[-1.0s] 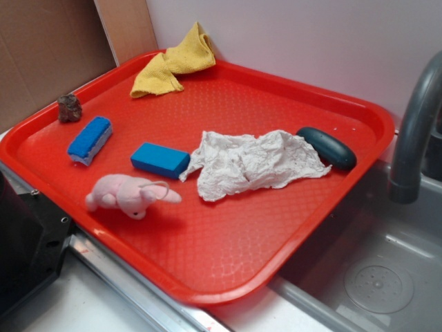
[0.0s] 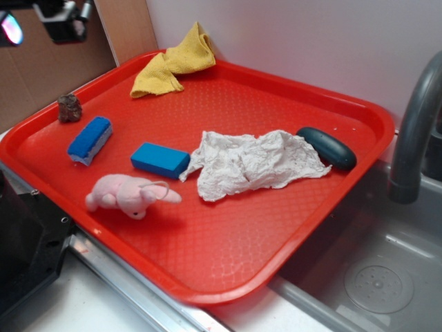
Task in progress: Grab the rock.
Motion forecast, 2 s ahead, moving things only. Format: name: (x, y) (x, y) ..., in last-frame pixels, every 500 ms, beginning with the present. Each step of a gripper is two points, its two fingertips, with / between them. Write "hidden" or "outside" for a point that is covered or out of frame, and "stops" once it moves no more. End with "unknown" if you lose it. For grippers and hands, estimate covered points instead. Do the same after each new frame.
small brown rock: (69, 109) (70, 108) (72, 106) (85, 90) (79, 38)
robot's right gripper: (19, 39)/(71, 36) (34, 89)/(82, 73) (60, 113)/(103, 98) (74, 109)/(108, 100) (70, 41)/(107, 39)

